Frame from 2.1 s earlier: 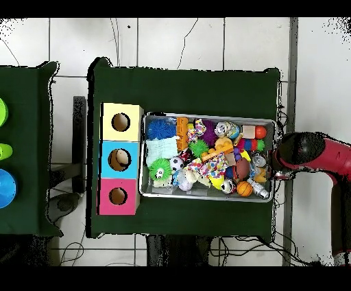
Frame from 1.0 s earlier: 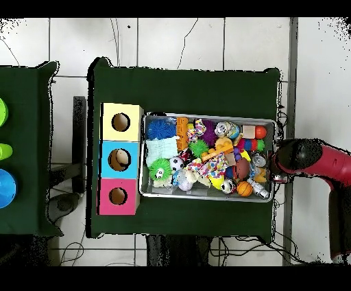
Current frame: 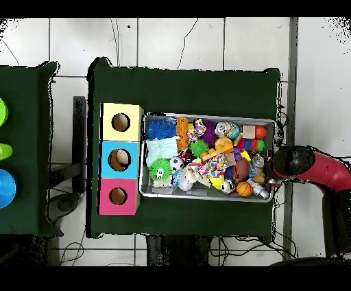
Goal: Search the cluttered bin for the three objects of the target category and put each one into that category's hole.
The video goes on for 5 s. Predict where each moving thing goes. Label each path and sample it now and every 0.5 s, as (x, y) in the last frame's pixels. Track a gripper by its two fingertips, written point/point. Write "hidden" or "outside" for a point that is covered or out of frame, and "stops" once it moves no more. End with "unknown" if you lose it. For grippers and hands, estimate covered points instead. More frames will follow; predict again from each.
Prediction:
orange plush toy: (260, 176) (259, 176) (259, 177) (257, 179) (243, 181) (227, 174) (212, 159) (190, 165) (167, 173) (146, 175) (135, 177)
silver toy robot: (258, 189) (258, 189) (257, 190) (253, 191) (243, 199) (225, 222) (218, 220) (217, 219) (217, 219) (217, 219) hidden
small orange basketball: (245, 189) (244, 189) (243, 189) (238, 190) (231, 192) (239, 186) (241, 184) hidden hidden hidden (241, 184)
small brown football: (242, 168) (242, 168) (242, 168) (242, 167) (249, 160) (258, 152) stops
gripper: (262, 182)/(262, 173) (262, 181)/(262, 174) (261, 183)/(261, 183) (260, 185)/(260, 185) (250, 186)/(250, 186) (233, 179)/(233, 179) (215, 165)/(215, 165) (196, 169)/(196, 169) (174, 177)/(174, 177) (153, 179)/(153, 179) (140, 182)/(140, 182)

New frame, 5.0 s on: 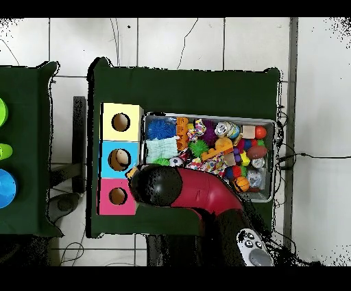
gripper: (141, 182)/(141, 182) (141, 183)/(141, 183) (141, 192)/(141, 192) (140, 199)/(140, 199) (134, 204)/(134, 204) (121, 202)/(121, 202) (112, 200)/(112, 200) stops

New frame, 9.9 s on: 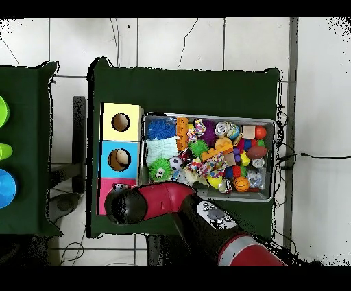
gripper: (113, 199)/(114, 193) (113, 200)/(114, 193) (113, 200)/(114, 193) (113, 200)/(114, 193) (113, 201)/(114, 193) (113, 201)/(114, 193) (113, 201)/(114, 194) (117, 205)/(117, 197) (119, 205)/(120, 193) (124, 198)/(124, 198) (130, 197)/(130, 197)

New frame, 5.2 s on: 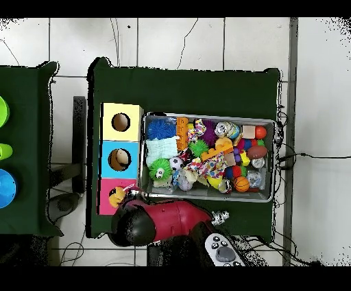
gripper: (131, 197)/(131, 197) (128, 192)/(128, 192) (121, 192)/(121, 192) (138, 186)/(138, 186) (161, 168)/(161, 168) (159, 167)/(165, 157) (138, 171)/(144, 160) (124, 179)/(124, 179) (121, 189)/(121, 189) (120, 193)/(120, 193) (119, 193)/(119, 193)

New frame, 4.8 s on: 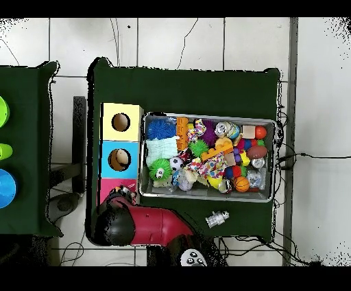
gripper: (119, 193)/(119, 193) (120, 196)/(120, 196) (123, 196)/(123, 196) (122, 195)/(122, 195) (120, 195)/(120, 195) (122, 199)/(122, 199) (128, 200)/(128, 200) (144, 189)/(144, 189) (168, 173)/(168, 173) (188, 162)/(188, 162) (200, 158)/(200, 158)

